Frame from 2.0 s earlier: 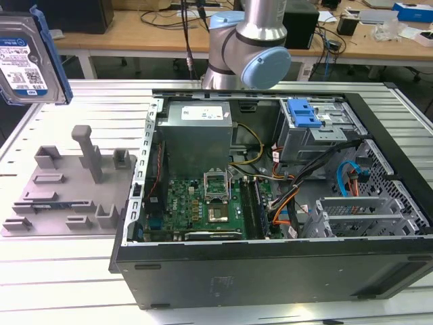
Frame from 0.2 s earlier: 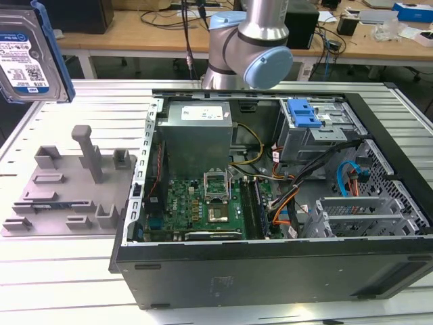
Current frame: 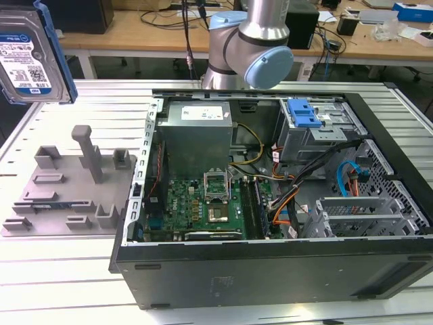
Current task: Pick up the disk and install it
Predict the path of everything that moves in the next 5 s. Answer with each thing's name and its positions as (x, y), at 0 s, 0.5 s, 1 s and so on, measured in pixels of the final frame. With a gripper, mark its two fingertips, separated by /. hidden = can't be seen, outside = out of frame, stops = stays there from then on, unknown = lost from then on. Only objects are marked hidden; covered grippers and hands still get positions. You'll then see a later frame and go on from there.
hard disk in blue caddy: (29, 58) (35, 60) (43, 62) (50, 65) (57, 68) (66, 72) (76, 76) (85, 81) (104, 87) (124, 91) (146, 95)
gripper: outside (1, 34)/outside (9, 36)/(0, 45) (16, 39)/(7, 47) (21, 41)/(13, 50) (30, 44)/(21, 54) (42, 49)/(34, 59) (55, 54)/(47, 64) (71, 58)/(64, 69) (94, 62)/(88, 73) (119, 66)/(114, 78)

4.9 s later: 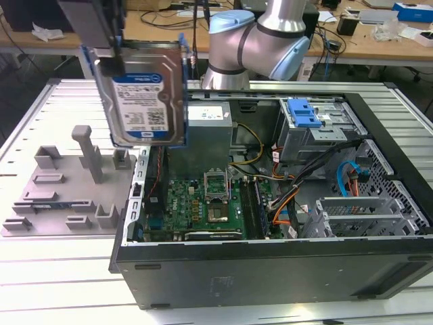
hard disk in blue caddy: (142, 95) (161, 98) (182, 102) (199, 106) (230, 113) (248, 117) (269, 122) (285, 126) stops
gripper: (113, 65)/(108, 77) (134, 69)/(131, 81) (154, 72)/(152, 85) (173, 76)/(171, 88) (200, 81)/(200, 94) (223, 85)/(225, 98) (249, 89)/(252, 103) (262, 92)/(267, 107) stops

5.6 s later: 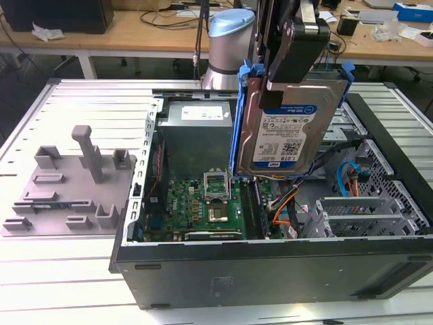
hard disk in blue caddy: (285, 125) (286, 124) (291, 125) (301, 130) (311, 133) (326, 136) (342, 138) (361, 140) (375, 141) (390, 142) (390, 143)
gripper: (262, 91)/(266, 106) (261, 90)/(266, 104) (266, 91)/(271, 106) (279, 98)/(285, 113) (290, 99)/(297, 115) (307, 101)/(314, 117) (323, 104)/(332, 120) (342, 106)/(352, 122) (358, 106)/(369, 122) (375, 107)/(386, 123) (376, 109)/(388, 125)

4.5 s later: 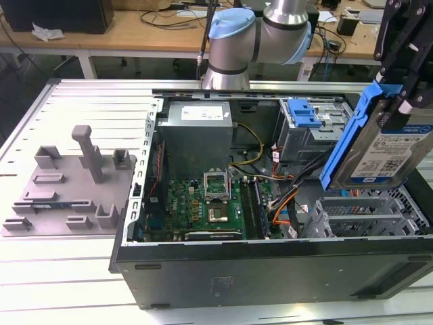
hard disk in blue caddy: (390, 142) (390, 143) (391, 145) (394, 147) (395, 149) (395, 151) stops
gripper: (375, 107)/(386, 123) (376, 109)/(388, 125) (378, 110)/(389, 126) (381, 112)/(392, 128) (382, 115)/(393, 131) (381, 116)/(393, 133) (381, 116)/(393, 133) stops

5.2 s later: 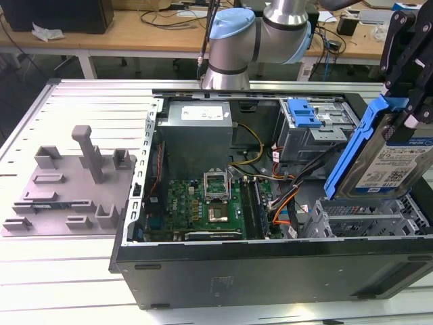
hard disk in blue caddy: (396, 154) (396, 156) (396, 157) (395, 158) (395, 159) (395, 161) (394, 162) (393, 164) stops
gripper: (382, 119)/(394, 136) (381, 120)/(394, 137) (381, 122)/(393, 138) (381, 123)/(393, 140) (380, 125)/(392, 142) (380, 126)/(392, 143) (380, 129)/(392, 146) (379, 130)/(391, 147) (379, 131)/(390, 148) stops

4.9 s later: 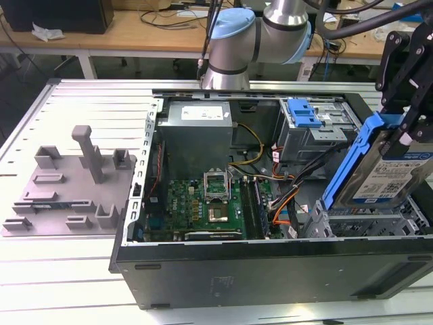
hard disk in blue caddy: (392, 167) (391, 169) (389, 173) (388, 174) (386, 177) (385, 178) (383, 181) (374, 193) (354, 219) (350, 225) (350, 225)
gripper: (379, 134)/(390, 151) (378, 136)/(389, 153) (376, 139)/(387, 156) (374, 141)/(385, 158) (373, 144)/(384, 161) (372, 146)/(382, 163) (370, 149)/(381, 166) (369, 151)/(379, 168) (365, 156)/(376, 175) (362, 154)/(377, 180) (361, 152)/(375, 177)

